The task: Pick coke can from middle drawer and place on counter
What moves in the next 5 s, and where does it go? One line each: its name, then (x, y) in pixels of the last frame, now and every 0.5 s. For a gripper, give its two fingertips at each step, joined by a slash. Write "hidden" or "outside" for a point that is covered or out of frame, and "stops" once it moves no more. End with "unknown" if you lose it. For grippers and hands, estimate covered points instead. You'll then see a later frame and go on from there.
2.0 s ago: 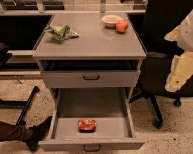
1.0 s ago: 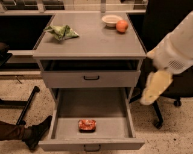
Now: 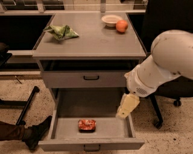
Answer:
robot gripper: (119, 118)/(125, 75) (104, 123)/(109, 83) (99, 124)/(104, 86) (95, 126)/(100, 89) (87, 132)/(93, 98) (86, 132)/(92, 100) (85, 133)/(90, 101) (82, 133)/(86, 103) (81, 133)/(84, 103) (79, 134)/(82, 104) (79, 134)/(81, 103)

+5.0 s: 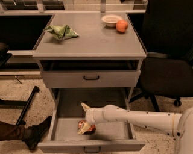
red coke can: (87, 126) (87, 126) (87, 126) (87, 125) (87, 125) (87, 122) (89, 113) (89, 109) (89, 104) (91, 89) (91, 72)
robot gripper: (79, 134)/(81, 103) (80, 136)/(83, 106) (80, 137)/(83, 109) (78, 133)/(81, 114) (78, 131)/(79, 116) (78, 127)/(79, 114) (79, 118)/(81, 106) (79, 113)/(80, 101) (78, 109)/(79, 96) (79, 94)/(80, 80) (78, 78)/(78, 63)

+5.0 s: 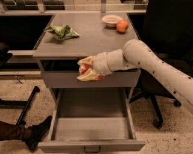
red coke can: (91, 72) (92, 68) (91, 53) (86, 39) (83, 37) (80, 41) (79, 44) (79, 43) (80, 43) (81, 42) (81, 41)
robot gripper: (78, 78)/(78, 63) (78, 74)/(79, 58) (77, 60)/(78, 42) (72, 46)/(72, 28) (70, 44)/(69, 27) (68, 47)/(67, 32) (68, 49)/(67, 35) (68, 49)/(67, 35) (68, 49)/(67, 35) (68, 52)/(69, 29) (69, 54)/(71, 23)

